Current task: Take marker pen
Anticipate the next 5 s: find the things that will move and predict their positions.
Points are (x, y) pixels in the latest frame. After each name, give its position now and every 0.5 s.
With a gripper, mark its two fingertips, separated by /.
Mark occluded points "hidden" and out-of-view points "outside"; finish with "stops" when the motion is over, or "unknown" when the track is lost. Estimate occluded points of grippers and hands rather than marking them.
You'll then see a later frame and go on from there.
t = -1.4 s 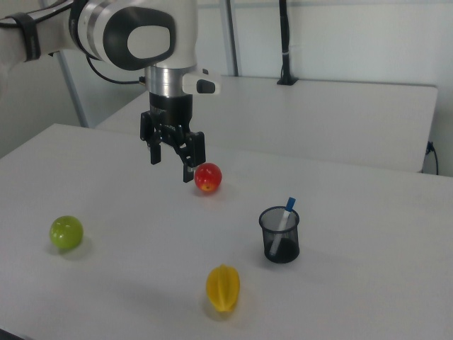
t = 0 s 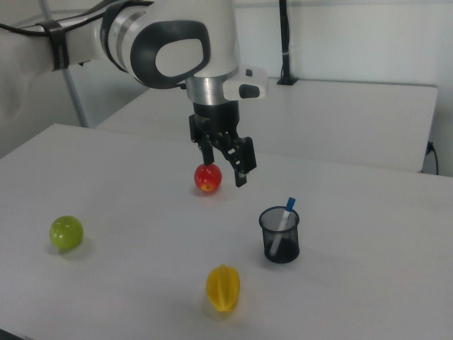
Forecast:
blue and white marker pen: (282, 227) (282, 227) (283, 227) (284, 227) (285, 227) (287, 225) (283, 218) (255, 207) (221, 203) (173, 221) (139, 236)
gripper: (241, 184)/(212, 165) (297, 196)/(270, 176) (312, 208)/(288, 188) (305, 208)/(284, 190) (305, 207)/(293, 198) (304, 205)/(299, 201) (306, 196)/(302, 193) (302, 173)/(297, 169) (237, 177)/(233, 174) (174, 188)/(169, 186) (158, 223)/(153, 221)

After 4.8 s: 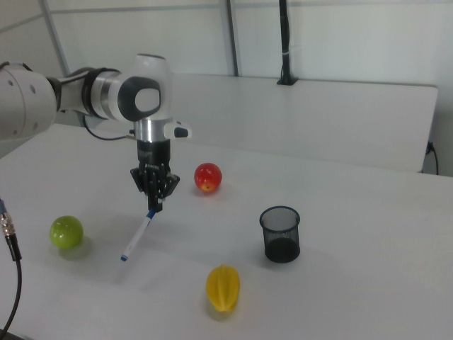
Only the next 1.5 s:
blue and white marker pen: (139, 232) (139, 243) (138, 253) (137, 259)
gripper: (159, 213)/(154, 211) (156, 236)/(147, 234) (177, 225)/(151, 219) (203, 185)/(175, 173)

